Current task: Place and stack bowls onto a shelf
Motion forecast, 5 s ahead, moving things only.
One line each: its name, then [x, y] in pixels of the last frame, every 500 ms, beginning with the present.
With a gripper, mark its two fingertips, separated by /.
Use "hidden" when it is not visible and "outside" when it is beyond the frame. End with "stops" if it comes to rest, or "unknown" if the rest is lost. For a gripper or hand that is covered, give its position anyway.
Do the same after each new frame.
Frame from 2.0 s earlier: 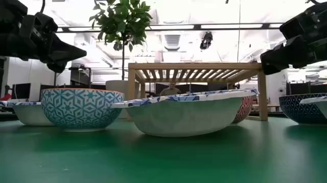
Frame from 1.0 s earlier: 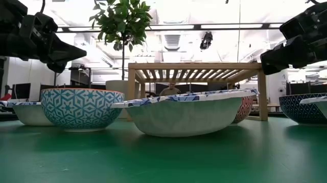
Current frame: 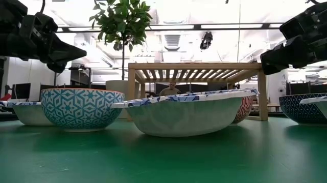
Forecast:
white paper bowl with blue rim: [185, 113] [185, 113] [185, 113] [185, 113] [185, 113] [185, 113] [185, 113] [185, 113] [185, 113] [185, 112] [192, 60]
robot's left gripper: [86, 55]/[86, 55] [86, 55]/[86, 55] [87, 47]/[87, 47] [85, 23]/[85, 23] outside outside [132, 12]/[132, 12] [160, 31]/[161, 30] [165, 81]/[167, 79] [166, 119]/[167, 125] [178, 49]/[178, 49]
robot's right gripper: [262, 65]/[262, 65] [260, 64]/[260, 64] [250, 54]/[250, 54] [252, 49]/[251, 49] [284, 10]/[284, 10] outside outside [266, 2]/[265, 3] [266, 5]/[266, 5] stops

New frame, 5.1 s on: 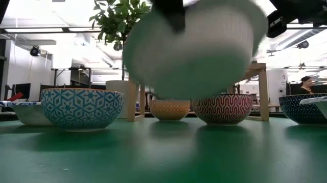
white paper bowl with blue rim: [194, 48] [183, 3] [177, 35] [166, 54] [163, 58] stops
robot's left gripper: [181, 25]/[181, 24] outside [168, 37]/[168, 37] [160, 53]/[160, 53] [162, 54]/[162, 55] [162, 45]/[164, 44] outside outside [102, 18]/[100, 14] [99, 27]/[97, 25] [99, 28]/[97, 26]
robot's right gripper: [266, 7]/[266, 7] [266, 9]/[266, 10] [266, 11]/[266, 11] [267, 20]/[267, 20] [267, 21]/[267, 21] [261, 25]/[261, 25] [255, 5]/[255, 6] [229, 1]/[228, 2] [213, 31]/[213, 31] [213, 54]/[213, 54] [204, 61]/[204, 61]

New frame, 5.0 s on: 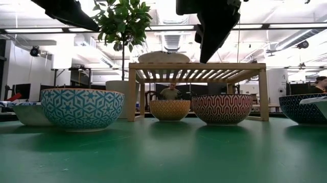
red patterned bowl: [222, 109] [222, 109] [222, 109] [215, 101] [202, 64] [210, 44] [218, 24] [213, 47] [214, 58] stops
robot's left gripper: [99, 28]/[97, 26] [99, 28]/[97, 26] [99, 28]/[97, 26] [99, 28]/[97, 26] [101, 26]/[99, 24] [104, 19]/[103, 16] [108, 9]/[109, 8] [108, 9]/[108, 9] stops
robot's right gripper: [204, 61]/[204, 61] [214, 75]/[212, 78] [214, 99]/[213, 100] [212, 101]/[212, 101] [195, 26]/[195, 27] outside [214, 21]/[214, 21] [210, 44]/[210, 44] [212, 56]/[212, 56] stops

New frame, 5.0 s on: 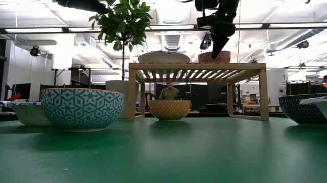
navy patterned bowl: [310, 109] [310, 109] [310, 109] [310, 109] [310, 109] [310, 109] [310, 109] [310, 109] [310, 109] [310, 109] [304, 105]
robot's right gripper: [212, 57]/[212, 57] [209, 57]/[209, 57] [203, 41]/[204, 42] [197, 10]/[198, 15] outside [194, 23]/[194, 30] [247, 66]/[253, 70] [277, 73]/[284, 74] [290, 92]/[297, 91] [278, 90]/[285, 90] [276, 104]/[283, 104]

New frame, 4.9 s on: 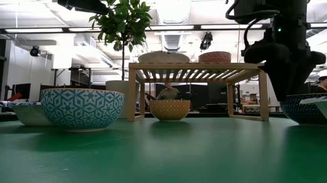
navy patterned bowl: [310, 109] [279, 89] [249, 70] [227, 50] [216, 28] [205, 6] [208, 24] [209, 41] [212, 48] [214, 51] [214, 52]
robot's right gripper: [278, 100]/[286, 100] [278, 108]/[278, 108] [251, 79]/[251, 79] outside outside outside [206, 22]/[206, 22] [206, 40]/[206, 40] [209, 46]/[209, 46] [211, 50]/[211, 50] [211, 50]/[211, 50]

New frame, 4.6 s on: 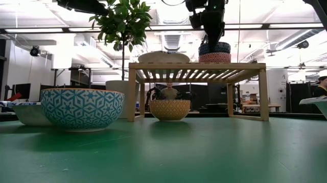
robot's left gripper: [107, 13]/[108, 12] [107, 13]/[108, 12] [107, 13]/[108, 12] [107, 13]/[108, 12] [107, 13]/[108, 11] [107, 13]/[108, 11] [108, 14]/[108, 13] [109, 18]/[110, 17] [110, 16]/[110, 15] [110, 17]/[112, 15] [102, 42]/[102, 34]
robot's right gripper: [211, 50]/[211, 50] [211, 50]/[211, 50] [211, 50]/[211, 51] [211, 49]/[212, 50] [213, 31]/[214, 32] [216, 34]/[216, 34] [212, 40]/[212, 40] [213, 45]/[213, 45] [212, 37]/[212, 37] [217, 22]/[217, 22] [221, 30]/[221, 30]

